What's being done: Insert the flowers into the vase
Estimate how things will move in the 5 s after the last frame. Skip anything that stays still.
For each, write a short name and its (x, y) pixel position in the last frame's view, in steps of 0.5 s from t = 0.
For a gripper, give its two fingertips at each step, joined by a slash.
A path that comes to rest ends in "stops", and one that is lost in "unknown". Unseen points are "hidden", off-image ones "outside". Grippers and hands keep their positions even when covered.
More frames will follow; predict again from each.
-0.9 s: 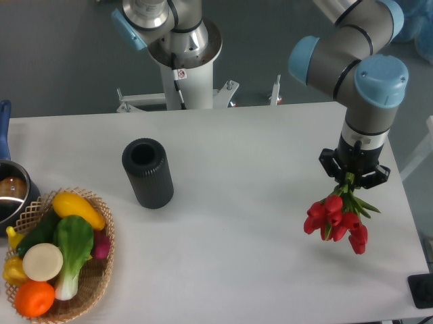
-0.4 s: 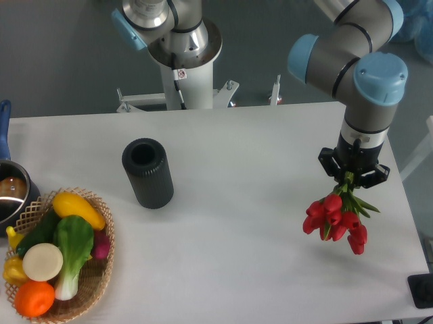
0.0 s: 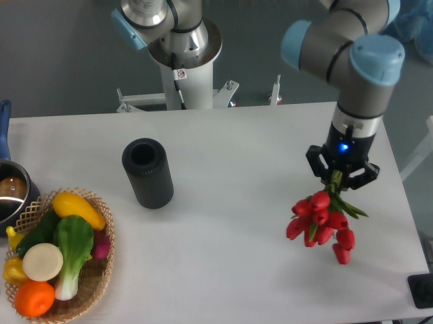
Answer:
red tulip bouquet: (325, 217) (281, 197) (208, 157) (187, 136) (165, 116) (143, 96) (140, 108) (137, 116) (135, 125) (133, 134) (131, 140)
gripper: (333, 194)/(333, 194) (284, 181)/(284, 181) (214, 156)/(212, 155) (170, 115)/(168, 113) (146, 100)/(145, 99) (147, 109)/(146, 107) (146, 121)/(143, 118) (144, 127)/(141, 123) (144, 135)/(141, 132) (142, 145)/(139, 141) (141, 148)/(138, 144)

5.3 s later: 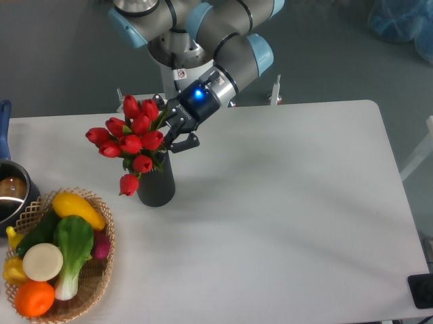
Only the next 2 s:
gripper: (149, 156)/(137, 143) (163, 159)/(136, 129) (189, 149)/(159, 123) (240, 129)/(203, 112) (346, 108)/(302, 102)

